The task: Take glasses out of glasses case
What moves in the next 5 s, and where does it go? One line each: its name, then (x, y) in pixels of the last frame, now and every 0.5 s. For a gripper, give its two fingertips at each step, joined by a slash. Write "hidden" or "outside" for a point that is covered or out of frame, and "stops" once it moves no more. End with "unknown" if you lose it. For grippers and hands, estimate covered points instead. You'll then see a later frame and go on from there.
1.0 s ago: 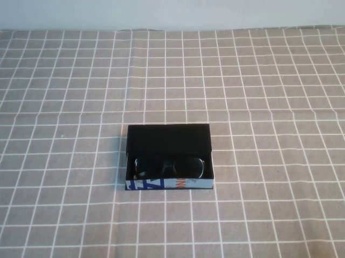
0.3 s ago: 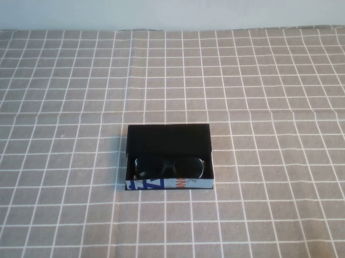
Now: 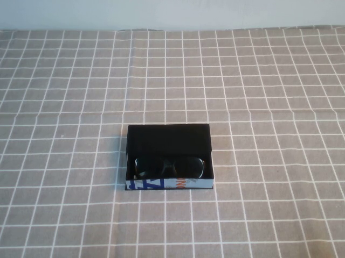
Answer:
robot's right gripper: outside outside outside outside (284, 134)/(284, 134) (184, 142)/(184, 142) (174, 178)/(174, 161) (170, 174)/(170, 157) (170, 174)/(170, 157) (171, 176)/(171, 159) (172, 180)/(172, 165)

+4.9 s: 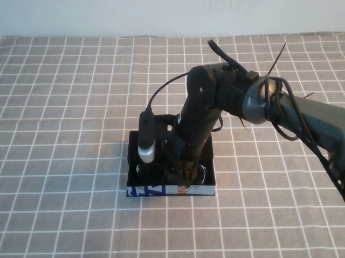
black-framed glasses: (170, 174) (167, 154) (200, 134) (240, 164) (252, 195) (250, 199) stops
robot's right gripper: (172, 181)/(172, 164) (170, 168)/(171, 166) (175, 116)/(177, 114) (250, 158)/(253, 157) (251, 188)/(254, 189) (245, 194)/(264, 195) (287, 183)/(289, 183) outside outside outside outside

